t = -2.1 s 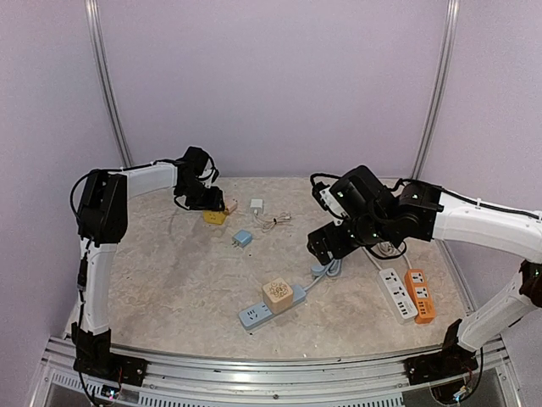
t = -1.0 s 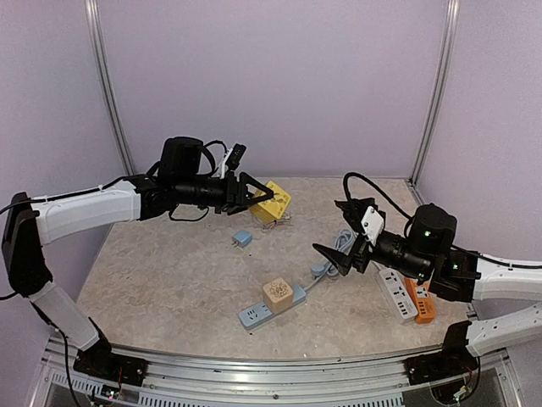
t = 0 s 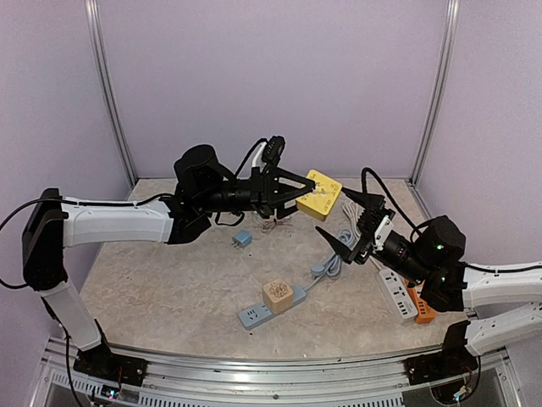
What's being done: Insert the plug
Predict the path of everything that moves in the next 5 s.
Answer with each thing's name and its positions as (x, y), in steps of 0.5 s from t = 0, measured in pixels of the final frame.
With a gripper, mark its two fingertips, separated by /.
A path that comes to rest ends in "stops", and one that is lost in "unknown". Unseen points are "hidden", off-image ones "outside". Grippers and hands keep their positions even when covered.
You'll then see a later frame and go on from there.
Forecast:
yellow cube plug adapter: (318, 194) (322, 182) (324, 182) (324, 196) (324, 209) (324, 223) (324, 223) (324, 222) (325, 220) (332, 213) (330, 222)
robot's left gripper: (315, 197)/(313, 187) (318, 192)/(315, 182) (319, 193)/(317, 182) (320, 213)/(319, 203) (320, 225)/(316, 218) (320, 230)/(315, 224) (321, 226)/(313, 219) (322, 227)/(315, 219) (313, 228)/(305, 215) (288, 187)/(299, 175) (306, 222)/(332, 217)
robot's right gripper: (317, 228)/(341, 191) (329, 210)/(339, 197) (316, 236)/(332, 205) (336, 227)/(363, 175) (322, 250)/(336, 195) (328, 255)/(338, 205) (328, 250)/(339, 202) (326, 249)/(336, 203) (329, 242)/(336, 209) (336, 229)/(345, 202) (332, 239)/(341, 214)

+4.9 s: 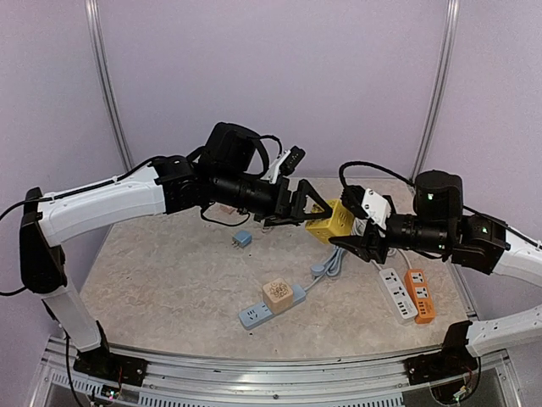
yellow cube plug adapter: (330, 221) (327, 224) (325, 224) (318, 230) (321, 220) (323, 211) (323, 209) (321, 207) (301, 188) (302, 201) (306, 229)
robot's left gripper: (305, 218)/(331, 213) (309, 224)/(335, 221) (314, 229)/(331, 226) (309, 241)/(323, 237) (313, 223)/(319, 216) (317, 219)/(318, 211) (317, 219)/(317, 211) (318, 220)/(317, 211) (313, 216)/(312, 207) (311, 222)/(311, 213) (310, 259)/(313, 258)
robot's right gripper: (331, 237)/(340, 212) (327, 241)/(336, 217) (323, 239)/(332, 214) (331, 248)/(345, 208) (333, 255)/(351, 207) (322, 245)/(341, 201) (325, 237)/(340, 201) (322, 235)/(337, 197) (331, 216)/(333, 211) (327, 226)/(340, 193) (347, 237)/(357, 176)

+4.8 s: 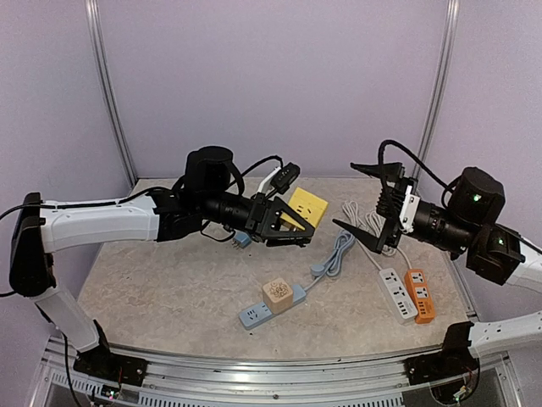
yellow cube plug adapter: (304, 211) (308, 252) (311, 272) (312, 279) (312, 281) (314, 280) (314, 288) (315, 275) (316, 261) (317, 252) (317, 250)
robot's left gripper: (311, 239)/(312, 233) (307, 276)/(306, 282) (310, 299)/(309, 306) (310, 300)/(309, 307) (310, 301)/(309, 307) (310, 296)/(307, 301) (305, 253)/(299, 254) (306, 253)/(302, 253) (294, 237)/(300, 247) (294, 227)/(293, 261) (305, 240)/(307, 277)
robot's right gripper: (334, 220)/(351, 168) (341, 272)/(337, 215) (338, 291)/(327, 235) (327, 305)/(313, 250) (317, 307)/(304, 259) (318, 298)/(310, 260) (321, 305)/(313, 269) (321, 294)/(318, 257) (319, 280)/(320, 244) (317, 266)/(323, 237) (317, 264)/(320, 237)

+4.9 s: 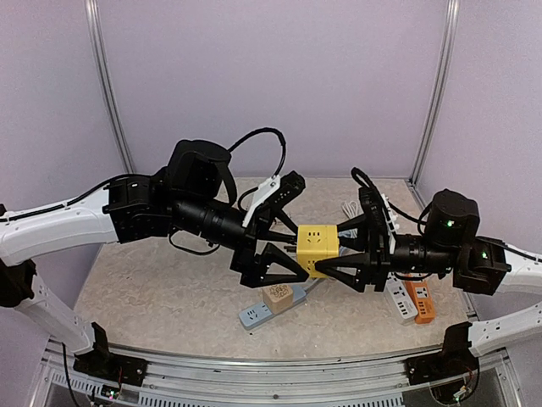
yellow cube plug adapter: (318, 250) (315, 252) (314, 254) (313, 256) (311, 253) (318, 248) (349, 222) (364, 206) (362, 206) (356, 207) (343, 210)
blue power strip: (272, 307) (272, 307) (272, 307) (272, 307) (272, 307) (272, 307) (272, 307) (272, 307) (272, 305) (275, 301) (279, 296)
beige patterned cube adapter: (278, 295) (278, 295) (278, 295) (278, 295) (278, 295) (278, 295) (278, 295) (278, 295) (277, 294) (279, 289) (285, 283)
robot's left gripper: (305, 239)/(307, 277) (306, 245)/(307, 269) (306, 246)/(307, 269) (304, 248)/(305, 270) (304, 245)/(304, 268) (301, 232)/(305, 269) (268, 243)/(289, 266) (246, 292)/(270, 314) (246, 312)/(264, 328) (254, 311)/(265, 319) (264, 299)/(282, 310)
robot's right gripper: (317, 264)/(321, 237) (315, 266)/(317, 240) (313, 268)/(315, 237) (311, 273)/(312, 238) (312, 271)/(311, 243) (312, 269)/(312, 244) (361, 218)/(371, 199) (352, 221)/(367, 205) (356, 216)/(371, 201) (355, 215)/(370, 200) (340, 214)/(357, 201)

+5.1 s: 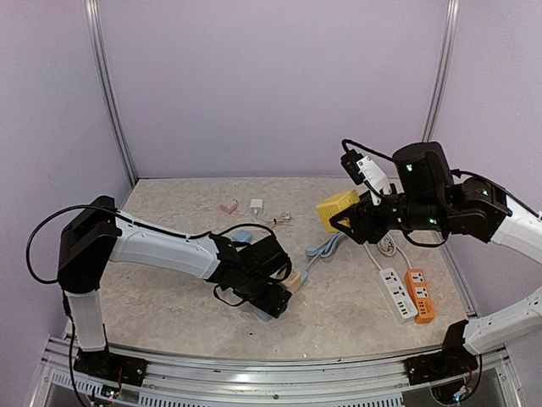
yellow cube plug adapter: (340, 211) (293, 239) (263, 284) (264, 294) (265, 299) stops
robot's left gripper: (258, 294)/(285, 309) (223, 274)/(254, 287) (190, 264)/(222, 266) (174, 265)/(206, 262) (172, 264)/(205, 261) (173, 265)/(206, 262) (171, 264)/(204, 261) (165, 265)/(198, 261) (162, 265)/(195, 260) stops
robot's right gripper: (332, 219)/(350, 206) (289, 245)/(306, 233) (258, 291)/(274, 275) (259, 303)/(274, 287) (263, 307)/(278, 291) (262, 305)/(277, 290) (263, 305)/(278, 289) (261, 308)/(277, 293) stops

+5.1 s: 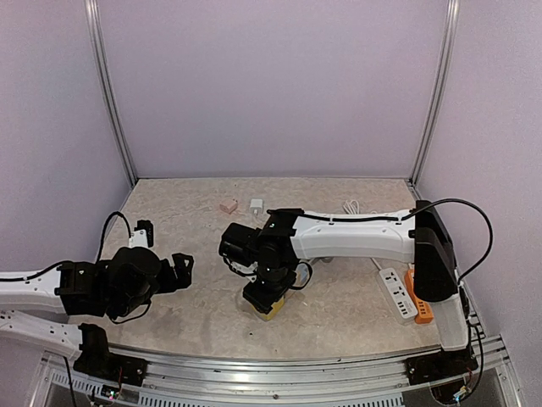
yellow cube plug adapter: (268, 303) (268, 298) (266, 292) stops
robot's left gripper: (159, 265)/(192, 259) (160, 264)/(193, 259) (161, 264)/(195, 260) (199, 257)/(236, 262) (234, 267)/(270, 278) (237, 273)/(268, 282) (233, 276)/(260, 283) (244, 279)/(265, 285) (250, 283)/(265, 286) stops
robot's right gripper: (261, 309)/(276, 292) (262, 303)/(277, 286) (259, 289)/(280, 266) (306, 239)/(334, 222) (321, 247)/(349, 231) (321, 239)/(349, 224) (319, 238)/(347, 224) (320, 238)/(347, 223) (320, 238)/(347, 224) (318, 238)/(345, 223) (317, 235)/(345, 220)

